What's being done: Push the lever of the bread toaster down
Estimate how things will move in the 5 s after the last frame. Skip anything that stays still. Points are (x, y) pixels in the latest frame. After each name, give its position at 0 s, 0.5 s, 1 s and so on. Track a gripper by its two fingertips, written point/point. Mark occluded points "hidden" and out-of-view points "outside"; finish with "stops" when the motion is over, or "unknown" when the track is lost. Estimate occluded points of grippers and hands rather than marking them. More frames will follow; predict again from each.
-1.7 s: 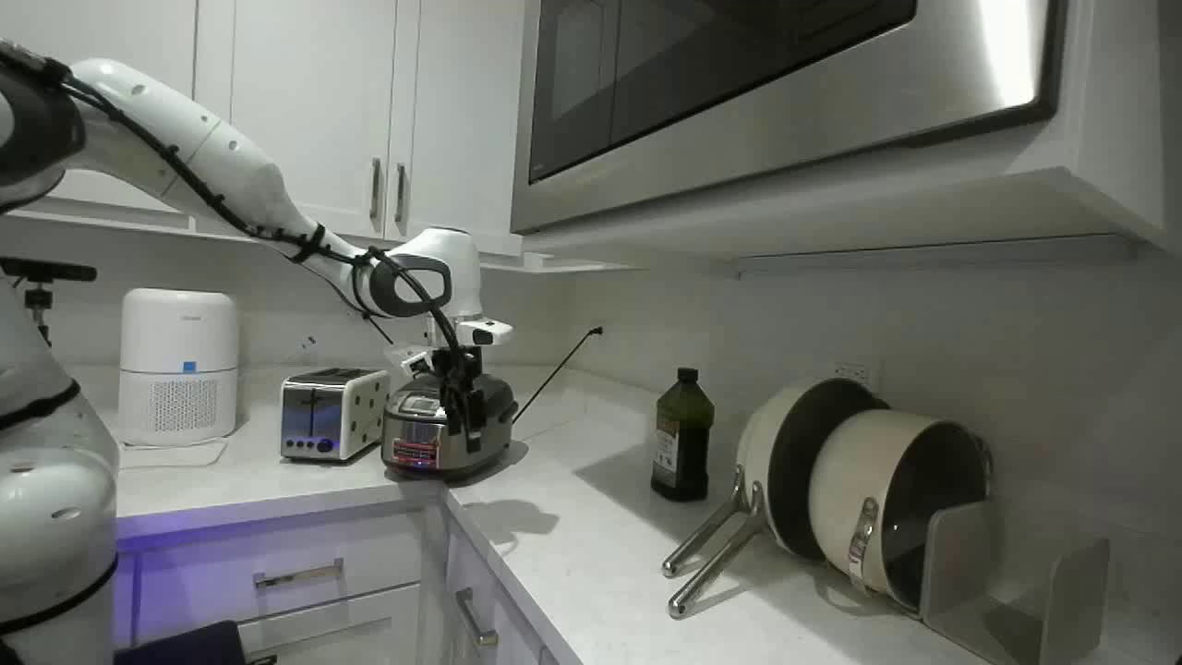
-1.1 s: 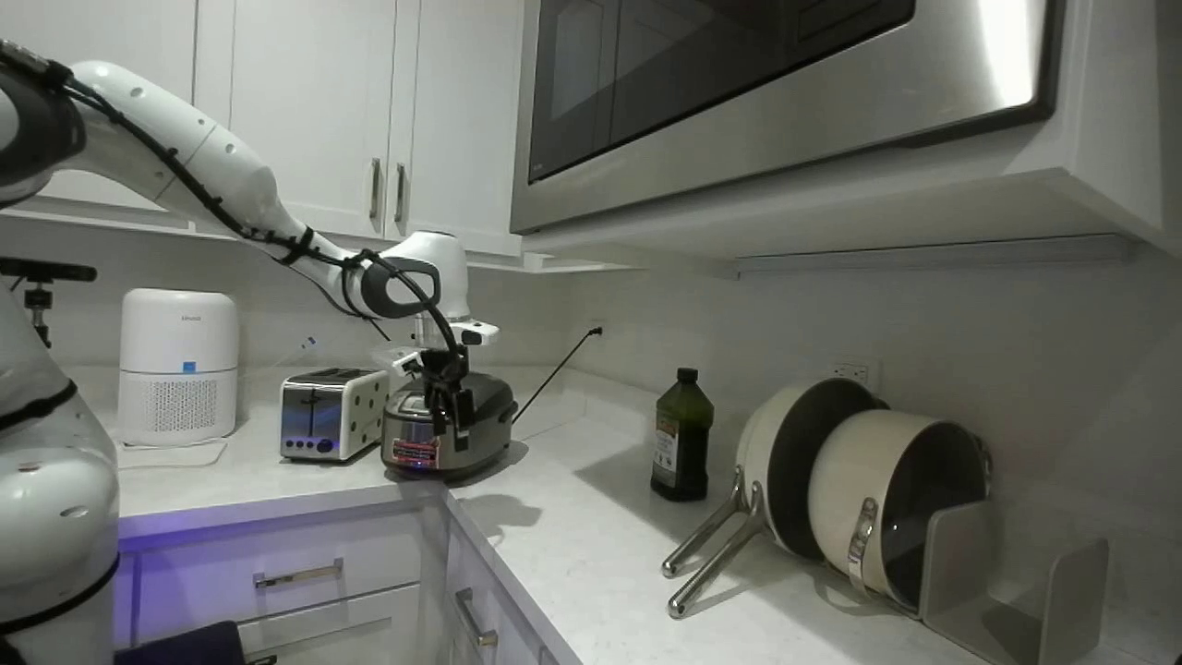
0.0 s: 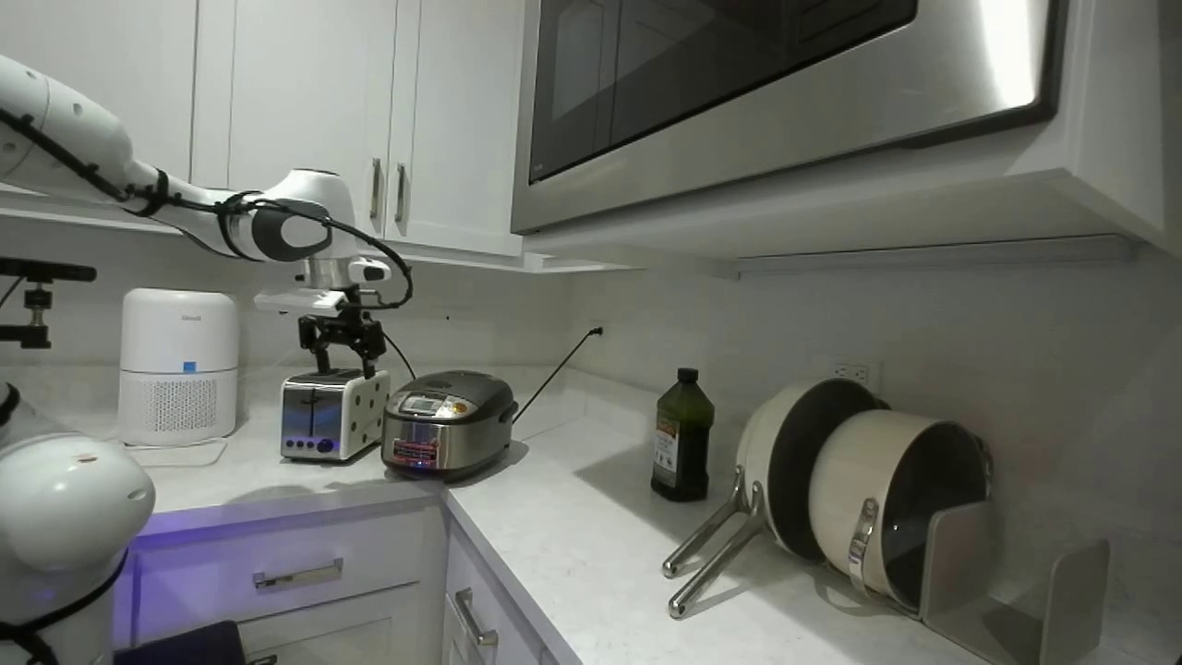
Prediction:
gripper: (370, 377)/(327, 372) (345, 375)/(309, 372) (327, 376)/(318, 376) (322, 384)/(321, 384) (319, 387)/(319, 387) (319, 387)/(319, 387) (320, 387)/(319, 387) (321, 398)/(321, 398) (323, 414)/(323, 414) (324, 406)/(324, 406) (320, 393)/(319, 393)

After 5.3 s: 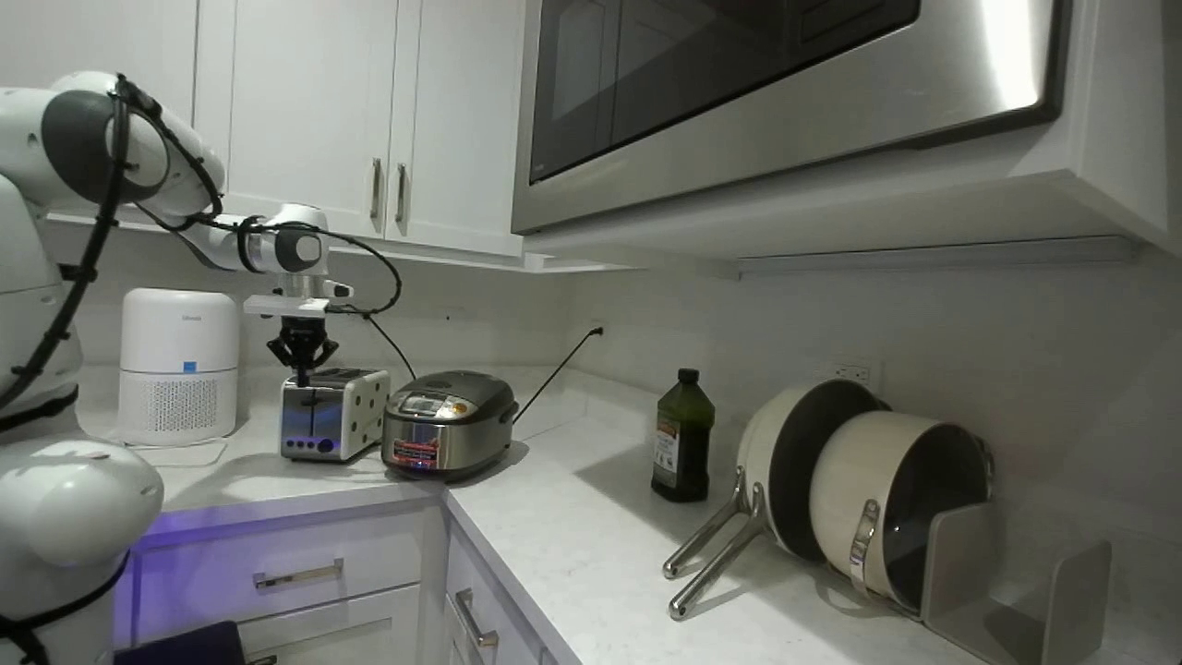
gripper: (305, 387)/(305, 387) (281, 383)/(281, 383) (266, 389)/(266, 389) (280, 396)/(279, 396) (298, 407)/(297, 407) (302, 402)/(302, 402) (304, 409)/(303, 409) (313, 399)/(312, 399) stops

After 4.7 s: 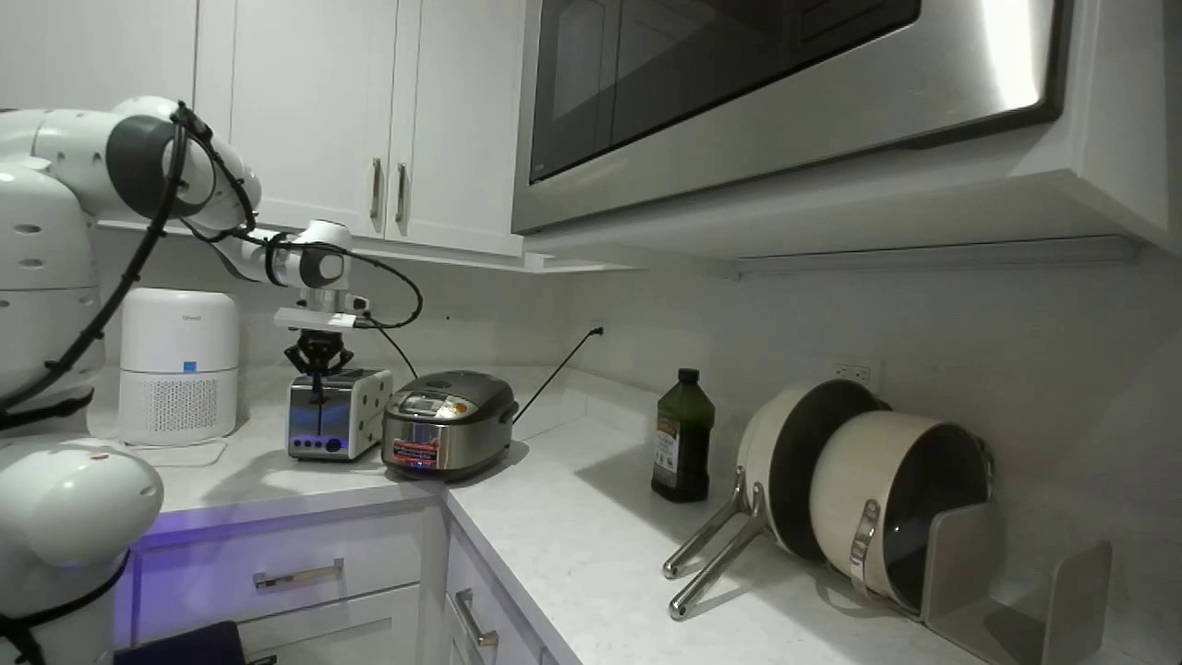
black toaster lever: (316, 399) (316, 403) (316, 406) (316, 413) (315, 423) stops
gripper: (318, 393)/(317, 393) (313, 400)/(313, 400) (313, 405)/(313, 405) (314, 410)/(313, 410) (313, 422)/(313, 422) (313, 429)/(312, 429) (312, 430)/(312, 430) (311, 432)/(311, 432) (310, 425)/(310, 425) (307, 388)/(307, 388) (308, 366)/(294, 366)

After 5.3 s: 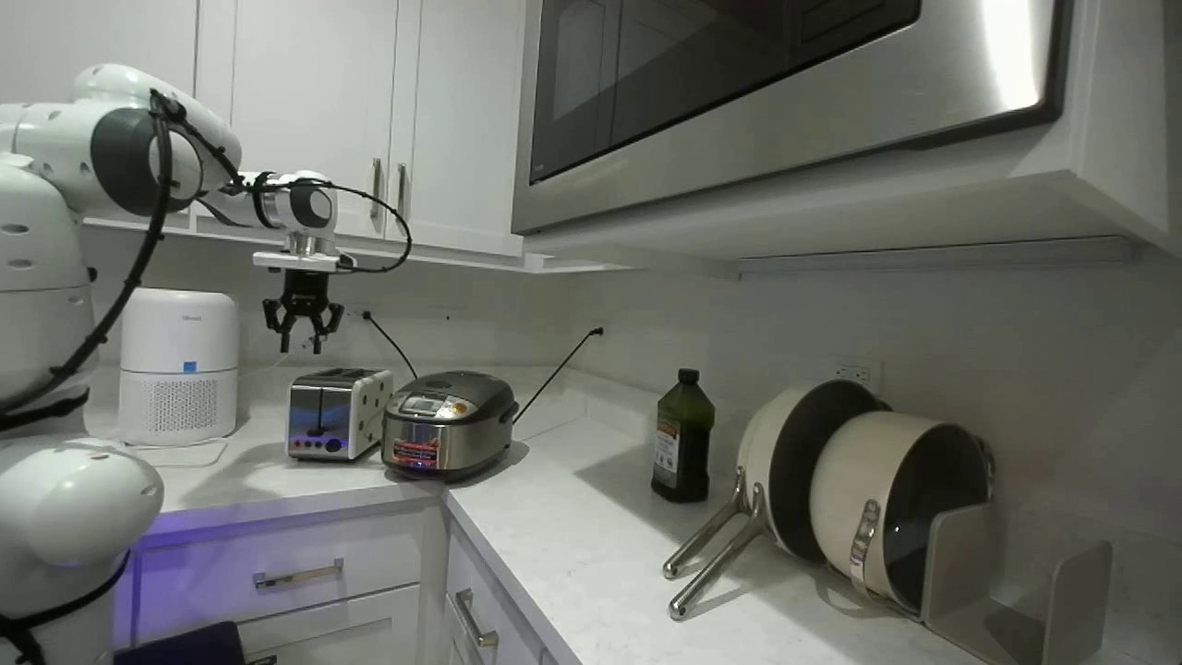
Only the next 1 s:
gripper: (315, 355)/(287, 354) (330, 336)/(284, 332) (337, 336)/(295, 332)

